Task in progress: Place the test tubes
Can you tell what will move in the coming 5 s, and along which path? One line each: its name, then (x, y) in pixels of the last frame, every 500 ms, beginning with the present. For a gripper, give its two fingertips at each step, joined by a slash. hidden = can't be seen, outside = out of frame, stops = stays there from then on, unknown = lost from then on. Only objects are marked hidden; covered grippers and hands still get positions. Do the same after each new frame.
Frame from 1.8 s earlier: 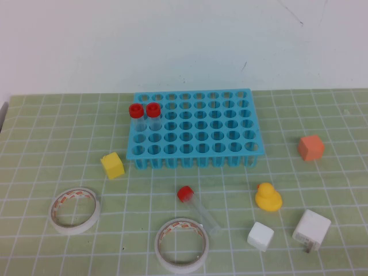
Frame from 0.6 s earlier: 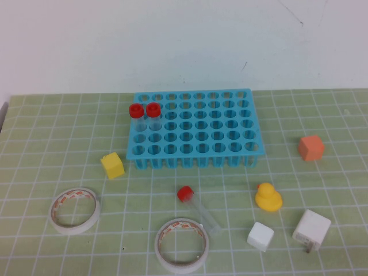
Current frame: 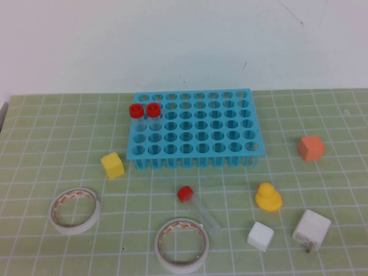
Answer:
clear test tube with red cap: (200, 210) (200, 210) (200, 210) (200, 210) (200, 210) (200, 210) (200, 210) (200, 210) (200, 210) (207, 206) (211, 204)
right gripper: outside outside outside outside outside outside (226, 215)/(226, 198) (191, 205)/(211, 200) (186, 208)/(205, 202) (198, 215)/(216, 207) (206, 218)/(221, 214)

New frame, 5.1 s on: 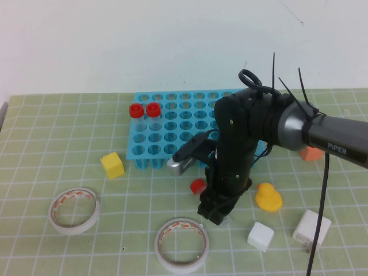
clear test tube with red cap: (212, 204) (213, 203) (215, 205) (179, 202) (118, 195) (64, 195) (36, 223) (35, 221) (21, 235) (18, 235) (11, 234)
left gripper: outside outside outside outside outside outside (18, 219)/(29, 253) (21, 220)/(29, 250) (20, 218)/(18, 241) (14, 215)/(13, 237) (8, 211)/(8, 229)
right gripper: (208, 219)/(222, 215) (206, 219)/(222, 218) (209, 219)/(224, 221) (176, 215)/(190, 215) (118, 209)/(130, 203) (66, 209)/(76, 199) (39, 236)/(49, 225) (45, 237)/(53, 226) (33, 253)/(43, 233) (29, 255)/(41, 232) (18, 254)/(31, 230)

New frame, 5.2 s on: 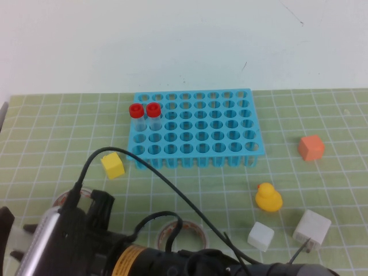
clear test tube with red cap: (7, 233) (5, 236) (5, 246) (4, 243) (16, 212) (33, 156) (111, 97) (168, 95) (167, 92) (164, 108) (168, 111)
left gripper: (5, 208)/(7, 224) (7, 210)/(9, 225) (13, 221)/(13, 235) (5, 217)/(7, 229) (11, 190)/(20, 190) (28, 144)/(44, 137) (102, 90)/(120, 83) (158, 88)/(177, 81) (157, 82)/(177, 78) (156, 99)/(174, 96) (160, 102)/(178, 98)
right gripper: (12, 254)/(25, 228) (8, 255)/(18, 228) (11, 267)/(24, 239) (86, 274)/(95, 248) (246, 269)/(238, 231) outside outside outside outside outside outside

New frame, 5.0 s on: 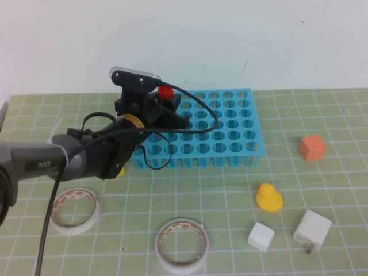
clear test tube with red cap: (168, 111) (168, 111) (168, 113) (170, 115) (170, 118) (171, 122) stops
left gripper: (160, 102)/(178, 98) (160, 103)/(177, 99) (160, 103)/(178, 100) (158, 98)/(177, 96) (140, 66)/(162, 65) (122, 34)/(147, 34) outside (26, 87)/(45, 83) outside outside outside

